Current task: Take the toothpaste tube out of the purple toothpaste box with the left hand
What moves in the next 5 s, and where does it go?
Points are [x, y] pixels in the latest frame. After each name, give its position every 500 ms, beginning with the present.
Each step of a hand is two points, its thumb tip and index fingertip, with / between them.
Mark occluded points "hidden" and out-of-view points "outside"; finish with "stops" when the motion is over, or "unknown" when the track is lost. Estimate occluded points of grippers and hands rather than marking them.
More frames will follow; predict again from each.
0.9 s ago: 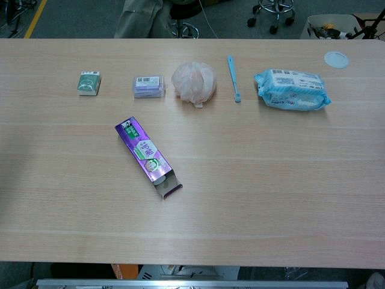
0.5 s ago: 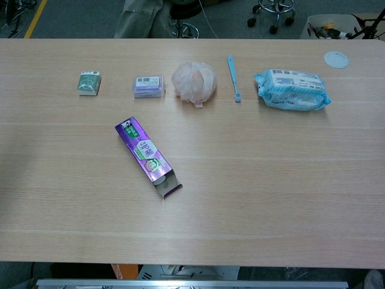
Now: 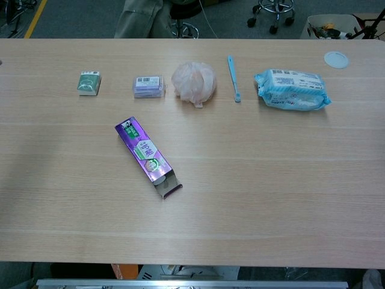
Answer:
purple toothpaste box: [147, 155] [147, 155] [147, 155] [147, 155] [147, 155] [144, 154] [142, 153] [142, 153] [142, 153] [140, 151] [129, 136]
left robot hand: outside [48, 127]/[77, 90] [93, 123]/[119, 103] [120, 125]/[141, 114] [120, 131]/[137, 123] [103, 138]/[126, 122] [91, 145]/[119, 118] [96, 155]/[120, 120] [105, 161]/[125, 130] [112, 160]/[126, 135] [96, 140]/[117, 117]

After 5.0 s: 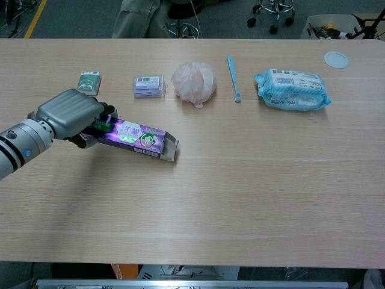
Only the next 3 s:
purple toothpaste box: [129, 136] [109, 111] [103, 96] [107, 96] [107, 122] [107, 138] [107, 138]
purple toothpaste tube with white cap: hidden [122, 120] [173, 128] [183, 130] stops
left robot hand: [96, 140]/[117, 117] [73, 112]/[96, 90] [66, 95]/[90, 71] [73, 101]/[94, 73] [76, 130]/[93, 104] [71, 143]/[91, 108] [42, 119]/[51, 70]

